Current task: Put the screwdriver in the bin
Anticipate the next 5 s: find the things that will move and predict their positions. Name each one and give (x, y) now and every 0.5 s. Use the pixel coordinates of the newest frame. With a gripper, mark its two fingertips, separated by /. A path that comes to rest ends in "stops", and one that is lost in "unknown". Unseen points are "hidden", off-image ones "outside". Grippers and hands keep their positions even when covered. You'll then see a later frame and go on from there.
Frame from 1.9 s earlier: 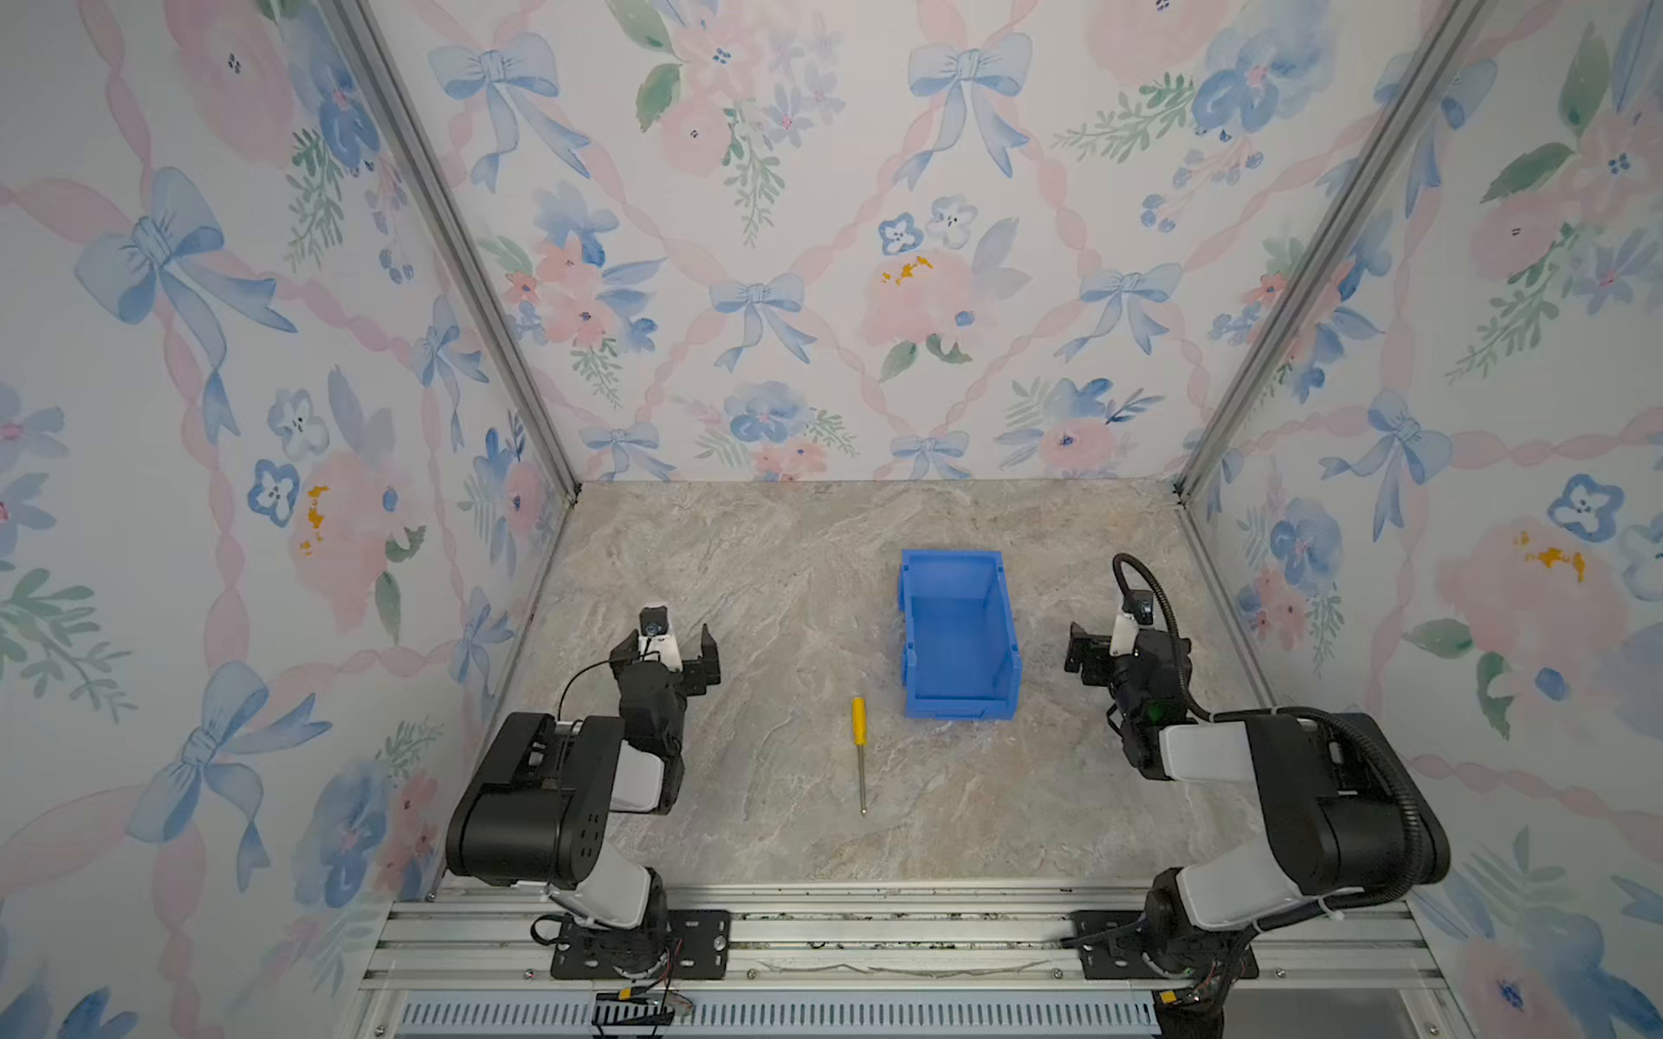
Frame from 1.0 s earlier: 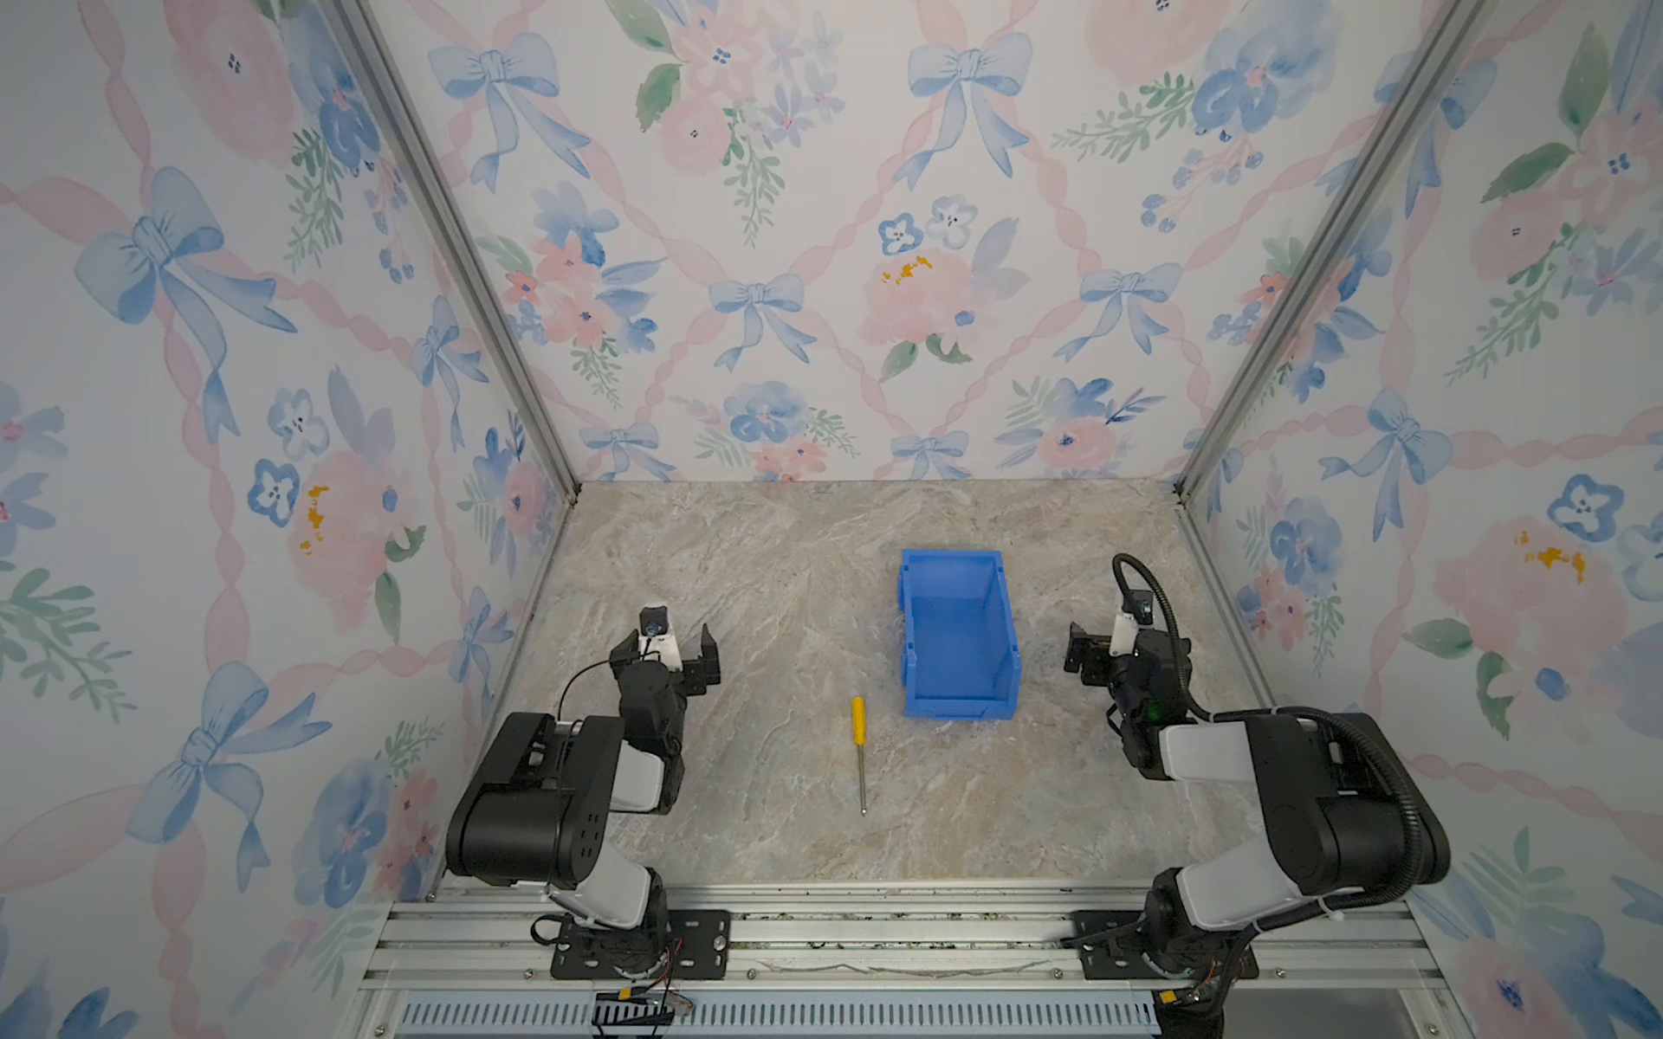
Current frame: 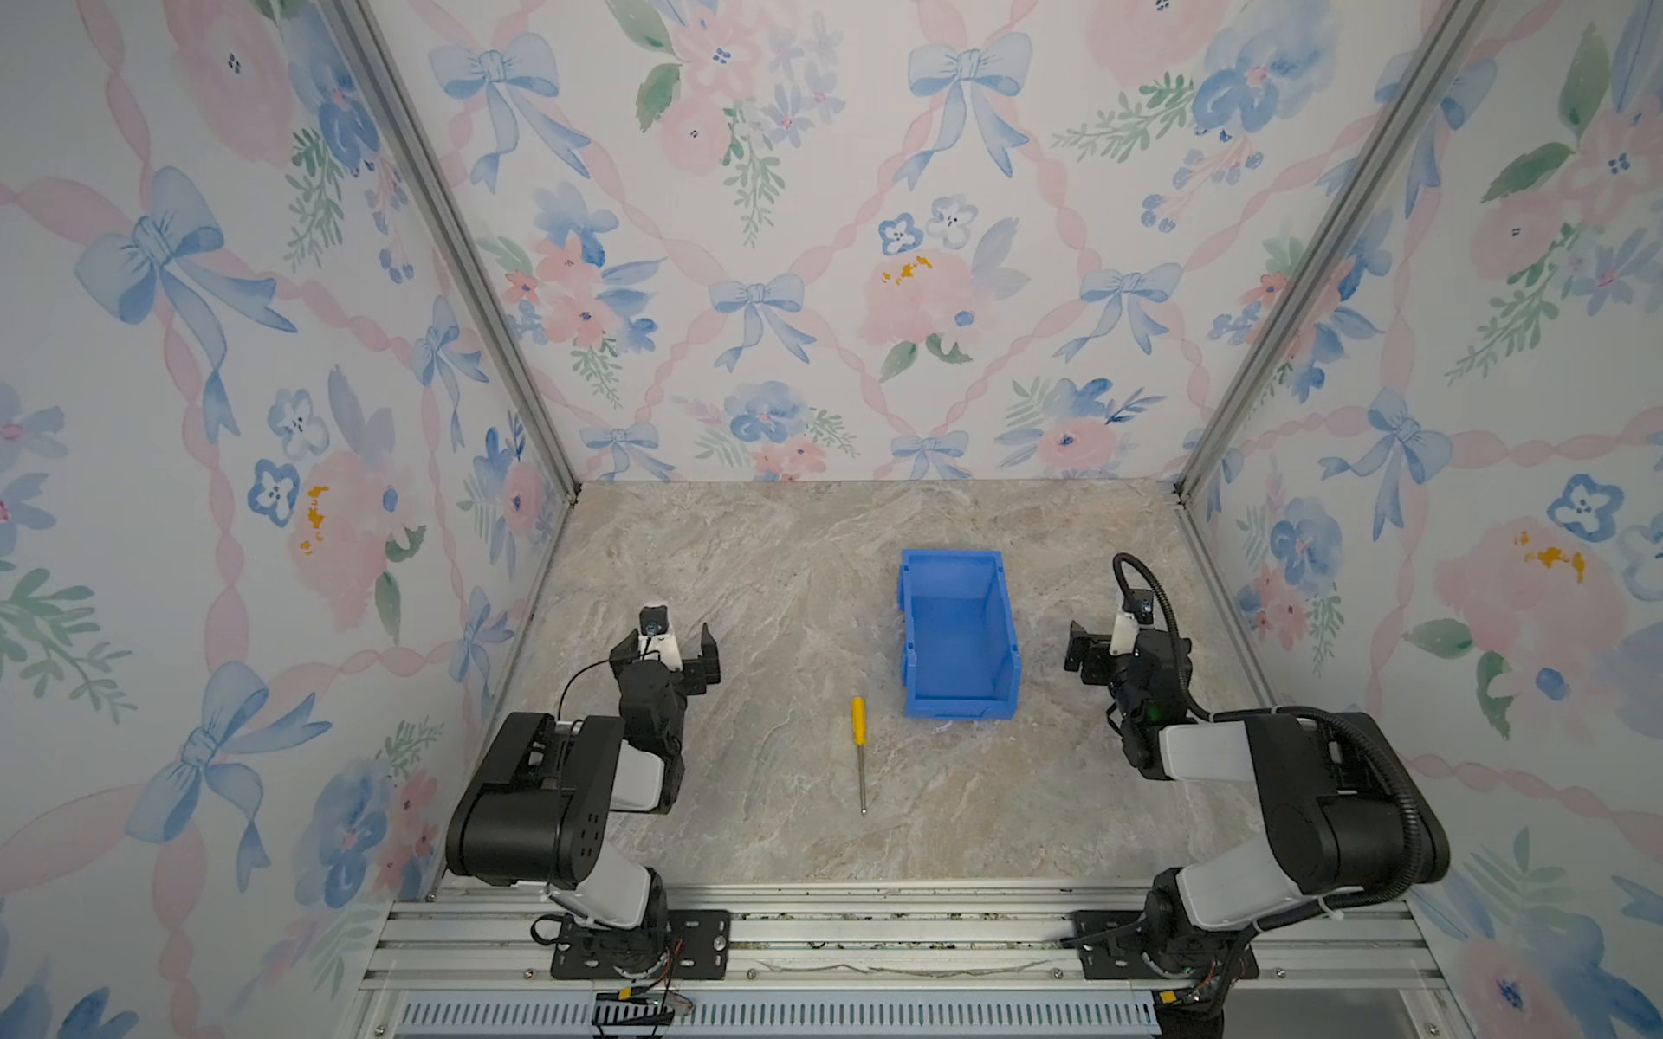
yellow-handled screwdriver: (860, 751) (860, 751) (860, 751) (860, 751) (860, 751) (858, 751) (923, 683) (966, 651) (956, 640) (951, 650) (951, 655)
robot's left gripper: (642, 632)/(706, 629) (643, 581)/(709, 573) (774, 630)/(836, 619) (815, 714)/(869, 709) (847, 717)/(873, 715) (852, 720)/(858, 719) (911, 640)/(919, 639) (961, 610)/(968, 609) (951, 604)/(957, 603) (945, 618)/(951, 618) (941, 626)/(959, 624)
robot's right gripper: (1072, 624)/(1135, 628) (1084, 580)/(1153, 585) (1053, 586)/(1122, 596) (1012, 636)/(1078, 635) (1012, 648)/(1075, 636) (1021, 641)/(1085, 630) (1019, 649)/(1080, 643) (1029, 658)/(1091, 653) (1033, 660)/(1097, 654) stops

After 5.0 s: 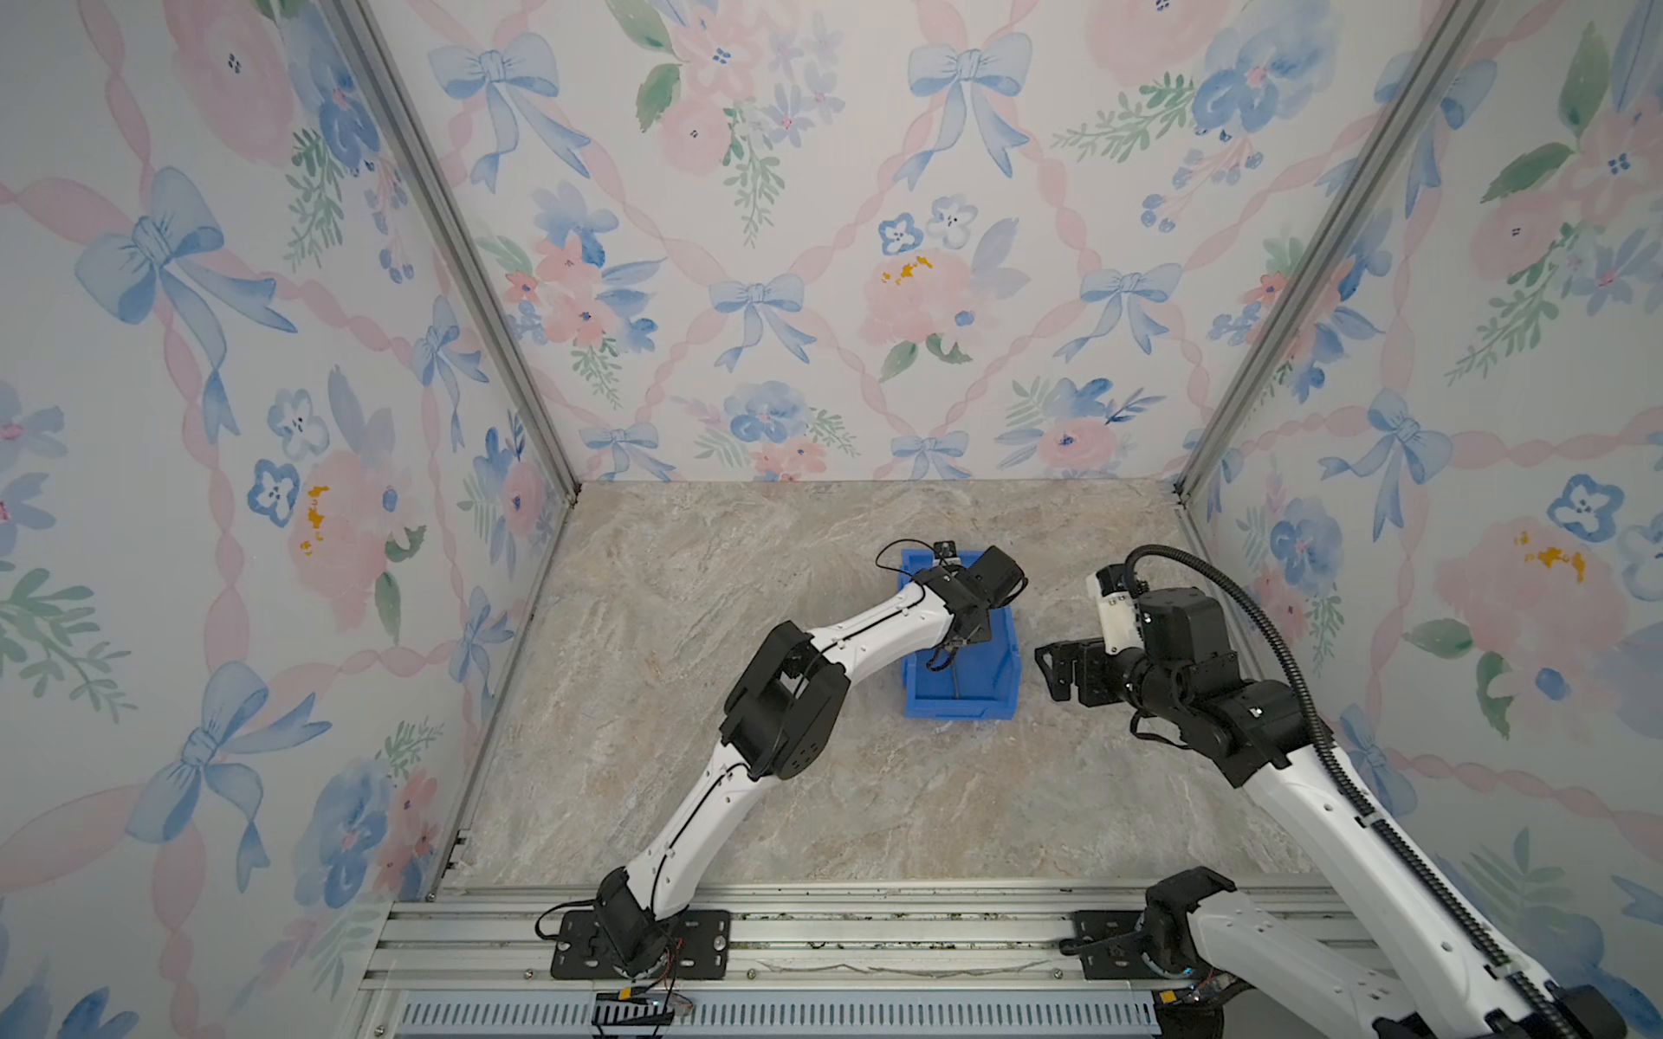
robot's left gripper: (942, 626)/(958, 624) (942, 617)/(969, 615) (944, 607)/(983, 607) (907, 629)/(955, 631) (835, 646)/(905, 650) (721, 650)/(791, 645) (668, 683)/(738, 676) (637, 696)/(708, 693) (631, 682)/(700, 676) (629, 660)/(696, 655) (635, 636)/(700, 632)
robot's right gripper: (1036, 655)/(1103, 645) (1069, 642)/(1139, 639) (1077, 648)/(1147, 652) (1086, 655)/(1158, 661) (1107, 659)/(1180, 673) (1124, 673)/(1199, 687) (1117, 683)/(1193, 691) (1109, 697)/(1182, 705) (1105, 687)/(1177, 695) (1097, 667)/(1166, 675) (1092, 638)/(1159, 646)

